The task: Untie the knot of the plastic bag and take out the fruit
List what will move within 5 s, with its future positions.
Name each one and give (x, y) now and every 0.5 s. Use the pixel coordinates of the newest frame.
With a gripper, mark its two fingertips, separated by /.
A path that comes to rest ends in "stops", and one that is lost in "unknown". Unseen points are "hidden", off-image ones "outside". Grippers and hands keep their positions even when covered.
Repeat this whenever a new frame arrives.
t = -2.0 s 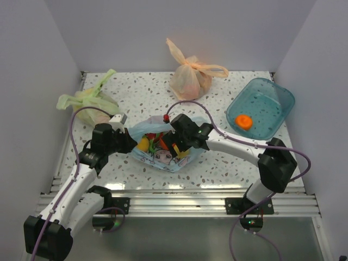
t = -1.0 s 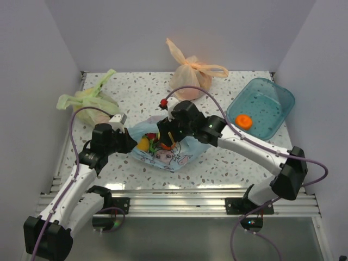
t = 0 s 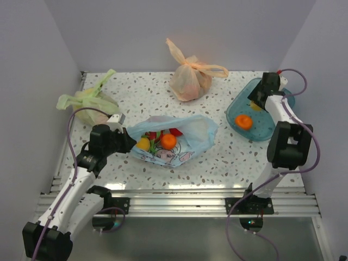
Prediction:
yellow pear: (257, 104) (249, 108) stops
round orange: (168, 141) (168, 141) (168, 141) (168, 142) (169, 142) (169, 141) (171, 129) (222, 102) (254, 111) (262, 123) (262, 124)
robot's right gripper: (254, 99)/(265, 107) (248, 94)/(263, 104) (181, 101)/(199, 94) (159, 148)/(174, 137) (160, 141)/(177, 139) (164, 142)/(176, 141) (164, 135)/(177, 131) (209, 92)/(224, 95) (255, 109)/(266, 120) (250, 107)/(265, 118) (185, 112)/(203, 105)

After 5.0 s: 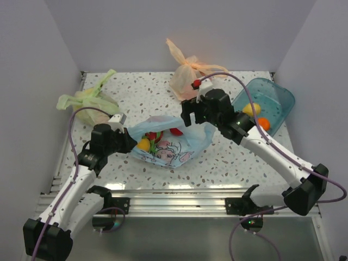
light blue printed plastic bag: (172, 140) (174, 135) (171, 135) (165, 140) (165, 142) stops
red apple: (176, 130) hidden (166, 139) (166, 135) (166, 141) (167, 146) (167, 148) (165, 142) (216, 87) (258, 107) (253, 119)
red dragon fruit with green leaves: (154, 137) (153, 134) (152, 134) (150, 138) stops
yellow-orange peach: (142, 145) (145, 141) (145, 143) (142, 150) stops
robot's left gripper: (136, 142)/(136, 142) (137, 135)/(137, 135) (139, 133)/(139, 133) (139, 146)/(139, 146) (135, 144)/(135, 144) stops
robot's right gripper: (182, 115)/(199, 107) (165, 141)/(174, 129) (171, 130)/(182, 117) (165, 138)/(174, 128) (170, 147)/(181, 137) (159, 143)/(170, 130) (160, 152)/(169, 140) (159, 145)/(168, 133) (210, 81)/(227, 79) (258, 99)/(270, 108) (252, 106)/(267, 118)

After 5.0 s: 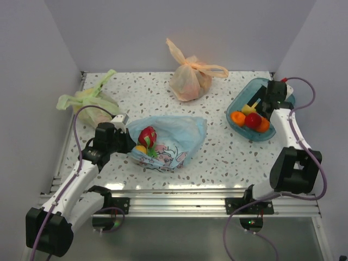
light blue printed plastic bag: (166, 142) (166, 142) (166, 142) (165, 140) (161, 135) (161, 135) (161, 135) (163, 137) stops
red apple: (253, 120) hidden (253, 129) stops
red dragon fruit with green leaves: (148, 139) (148, 139) (147, 139) (146, 139) (144, 134) (146, 136) (149, 137) (154, 137) (152, 129) (214, 74) hidden
robot's right gripper: (252, 106)/(267, 117) (195, 104)/(213, 105) (148, 136)/(163, 132) (141, 140)/(155, 137) (142, 133)/(146, 132) (152, 137)/(152, 137) (157, 144)/(165, 139) (163, 141)/(163, 141) (164, 135)/(164, 135) (214, 83)/(214, 83) (264, 93)/(264, 93)

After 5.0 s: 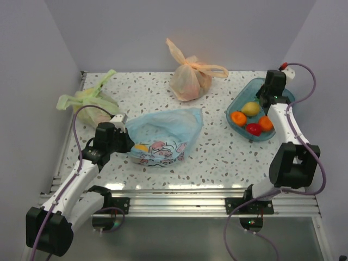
light blue printed plastic bag: (164, 137) (164, 137) (164, 137) (164, 137) (164, 138) (163, 145) stops
yellow-orange peach: (141, 150) (141, 150) (141, 150) (141, 150) (141, 150) (141, 151) (142, 150) (152, 139) (222, 89) (260, 88) (261, 95)
robot's right gripper: (264, 93)/(264, 93) (262, 95)/(276, 106) (222, 83)/(240, 87) (155, 125)/(169, 115) (142, 147)/(154, 141) (132, 155)/(145, 149) (135, 156)/(146, 151) (148, 146)/(159, 136) (213, 82)/(229, 83) (255, 81)/(269, 90) (257, 77)/(273, 87)

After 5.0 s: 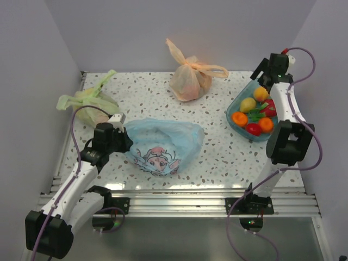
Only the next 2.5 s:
light blue printed plastic bag: (164, 146) (170, 145) (183, 148) stops
robot's left gripper: (132, 142)/(132, 142) (140, 140)/(140, 140) (135, 140)/(151, 142) (98, 130)/(118, 130) (76, 142)/(96, 137) (83, 145)/(101, 138)
robot's right gripper: (256, 78)/(272, 88) (261, 79)/(281, 89) (242, 114)/(263, 116) (257, 127)/(281, 129) (262, 139)/(286, 141) (258, 139)/(282, 142)

